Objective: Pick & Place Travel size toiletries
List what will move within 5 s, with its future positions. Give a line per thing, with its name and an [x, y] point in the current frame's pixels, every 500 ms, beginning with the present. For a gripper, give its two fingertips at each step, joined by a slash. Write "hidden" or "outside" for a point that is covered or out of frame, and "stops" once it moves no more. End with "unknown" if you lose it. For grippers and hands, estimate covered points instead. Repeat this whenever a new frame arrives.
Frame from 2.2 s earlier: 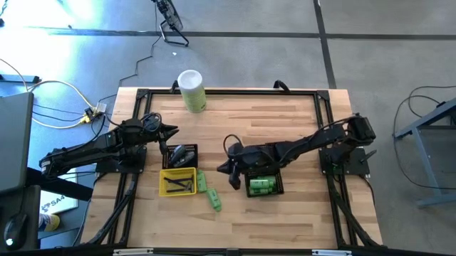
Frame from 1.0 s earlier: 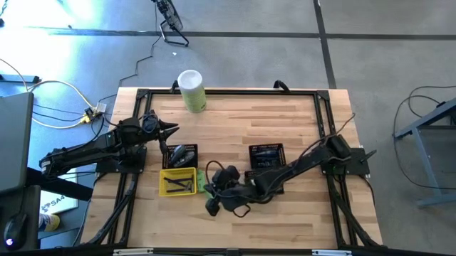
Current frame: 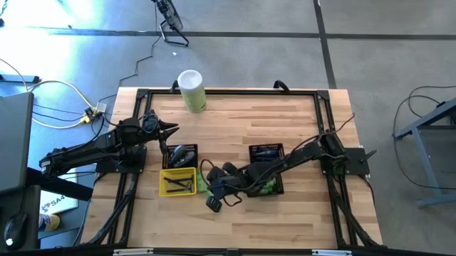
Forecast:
robot's right gripper: [208, 188]/[208, 188] [207, 188]/[208, 187] [205, 194]/[211, 182] [206, 196]/[212, 184] [211, 191]/[217, 179] [210, 188]/[217, 177] [210, 193]/[217, 182] [212, 201]/[217, 191] [211, 203]/[217, 193] [210, 194]/[217, 185] [214, 191]/[221, 181]

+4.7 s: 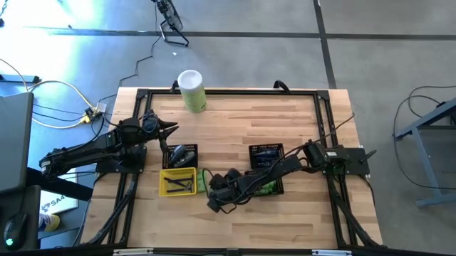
robot's right gripper: [212, 193]/[219, 184] [215, 190]/[221, 181] [215, 189]/[220, 183] [214, 191]/[218, 185] [220, 183]/[224, 176] [243, 180]/[248, 173] [256, 179]/[262, 173] [259, 182]/[264, 176] [261, 185]/[264, 178] [259, 185]/[264, 176] [257, 184]/[261, 175]

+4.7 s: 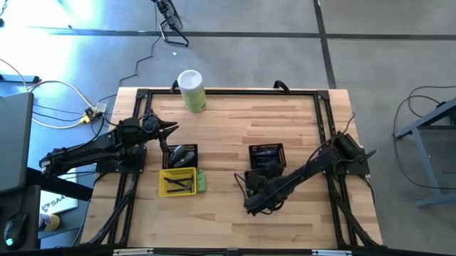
robot's right gripper: [259, 184]/[264, 174] [254, 184]/[258, 176] [244, 184]/[248, 179] [224, 172]/[225, 170] [212, 162]/[213, 160] [212, 158]/[214, 156] [226, 152]/[227, 150] [229, 158]/[231, 156] [229, 155]/[230, 154] [229, 146]/[230, 144] [232, 137]/[233, 135]

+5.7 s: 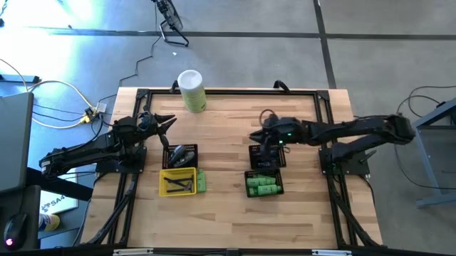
robot's left gripper: [175, 116]/[177, 118] [175, 116]/[177, 118] [175, 116]/[177, 118] [175, 116]/[177, 118] [177, 117]/[178, 120] [180, 125]/[181, 127] [189, 132]/[190, 134] [202, 141]/[203, 143] [206, 168]/[207, 168] [191, 195]/[191, 195] [179, 201]/[179, 201]
robot's right gripper: [248, 137]/[248, 135] [266, 132]/[266, 130] [276, 130]/[276, 128] [282, 131]/[282, 129] stops

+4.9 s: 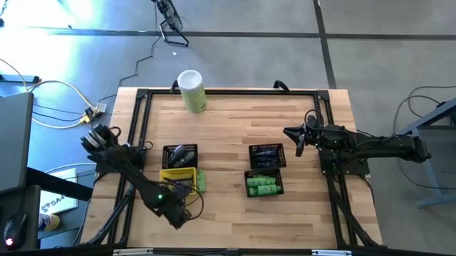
yellow basket with razors: [177, 181] [178, 177] [177, 170] [177, 163] stops
black basket with gray bottles: [180, 156] [180, 152] [180, 146] [180, 141] stops
robot's left gripper: [180, 204]/[180, 204] [180, 194]/[180, 194] [180, 183]/[180, 183] [180, 177]/[180, 177] [179, 175]/[179, 175] [188, 190]/[188, 190] [200, 198]/[200, 199] [195, 194]/[205, 198] [197, 184]/[212, 189] [197, 184]/[212, 187] [197, 182]/[210, 185]

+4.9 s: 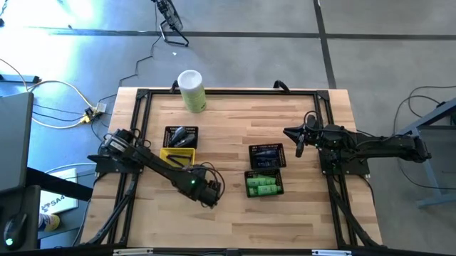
small green bottle: hidden hidden hidden hidden [224, 176] [242, 173] [254, 177] [257, 181] [260, 182] [262, 182] [264, 181]
robot's left gripper: [197, 182]/[211, 185] [198, 184]/[208, 186] [199, 184]/[207, 186] [200, 183]/[207, 185] [218, 178]/[225, 182] [239, 174]/[244, 182] [250, 176]/[255, 183] [253, 184]/[257, 191] [254, 183]/[258, 191] [256, 181]/[260, 189] [265, 185]/[266, 186]

